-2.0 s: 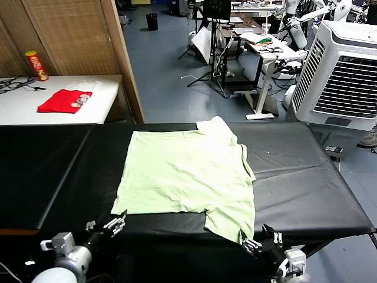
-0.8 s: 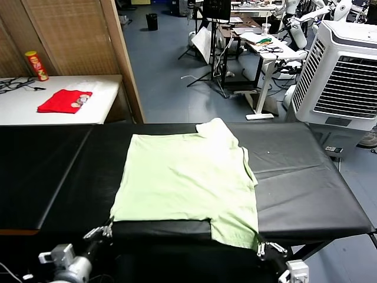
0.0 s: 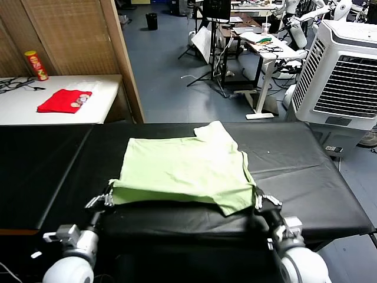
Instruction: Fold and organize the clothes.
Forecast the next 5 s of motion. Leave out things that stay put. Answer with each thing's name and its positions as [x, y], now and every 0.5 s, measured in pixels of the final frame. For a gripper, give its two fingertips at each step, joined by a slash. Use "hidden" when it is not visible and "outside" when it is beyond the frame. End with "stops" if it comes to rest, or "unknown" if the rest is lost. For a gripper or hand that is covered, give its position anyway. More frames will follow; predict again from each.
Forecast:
light green polo shirt: [187, 169] [186, 167] [186, 167] [186, 167] [187, 173] [187, 177] [186, 181] [185, 184] stops
robot's left gripper: [115, 180]/[117, 180] [117, 177]/[119, 177] [108, 189]/[129, 189] [115, 197]/[127, 196] [114, 203]/[116, 203] [100, 220]/[116, 220] [101, 177]/[124, 176] [123, 150]/[141, 149] [124, 152]/[140, 151] [131, 150]/[133, 150] [122, 150]/[123, 150]
robot's right gripper: [251, 171]/[249, 171] [243, 165]/[237, 166] [255, 184]/[236, 190] [247, 196]/[244, 196] [255, 210]/[253, 210] [265, 207]/[243, 211] [261, 155]/[240, 158] [240, 141]/[222, 143] [229, 143]/[218, 144] [225, 140]/[224, 140] [234, 142]/[233, 142]

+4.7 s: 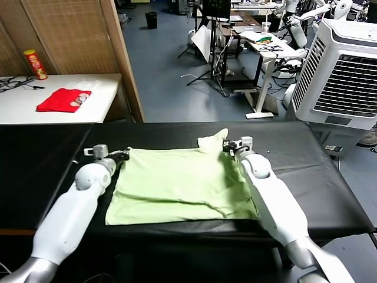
light green polo shirt: [185, 183] [184, 185] [184, 191] [184, 196] [184, 196] [184, 196] [185, 196] [185, 195] [185, 195] [178, 195] [159, 194]
robot's left gripper: [127, 148]/[129, 148] [116, 157]/[118, 157] [111, 177]/[113, 177] [112, 194]/[114, 194] [99, 191]/[121, 191] [108, 185]/[126, 183] [111, 182]/[113, 182] [103, 182]/[114, 181] [109, 198]/[128, 194] [120, 199]/[123, 198] [79, 187]/[82, 188]
robot's right gripper: [227, 137]/[226, 137] [240, 149]/[238, 150] [242, 169]/[241, 169] [241, 185]/[238, 186] [259, 165]/[238, 171] [253, 163]/[236, 165] [245, 165]/[243, 166] [252, 166]/[237, 167] [259, 165]/[237, 168] stops

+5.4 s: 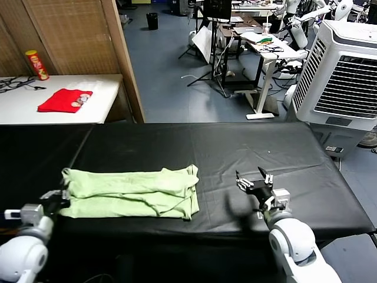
light green polo shirt: [131, 193] [156, 192] [164, 192] [164, 192] [166, 192] [166, 192] [165, 191] [145, 187] [95, 179] [109, 181] [124, 184]
robot's left gripper: [74, 184]/[76, 184] [157, 182]/[159, 182] [184, 178]/[187, 178] [179, 177]/[199, 177] [131, 181]/[152, 180] [127, 188]/[144, 182] [135, 192]/[143, 186] [121, 180]/[123, 180] [54, 159]/[57, 160] [108, 163]/[111, 163] [157, 175]/[168, 176]
robot's right gripper: [259, 169]/[237, 171] [266, 175]/[244, 177] [261, 177]/[238, 178] [237, 174]/[217, 179] [207, 177]/[187, 187] [215, 172]/[194, 180] [220, 167]/[198, 175] [228, 167]/[206, 174] [231, 168]/[208, 174] [235, 172]/[212, 178] [230, 176]/[208, 183]

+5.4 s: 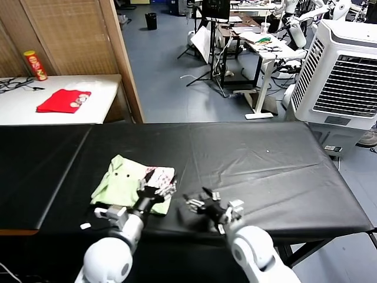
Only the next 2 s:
light green polo shirt: [135, 186] [138, 186] [153, 183] [168, 183] [168, 183]
robot's left gripper: [159, 172]/[182, 175] [135, 169]/[160, 172] [120, 174]/[146, 175] [114, 186]/[140, 187] [106, 217]/[132, 218]
robot's right gripper: [204, 188]/[184, 193] [176, 188]/[162, 191] [188, 180]/[186, 181] [237, 178]/[216, 186] [271, 221]/[244, 224]

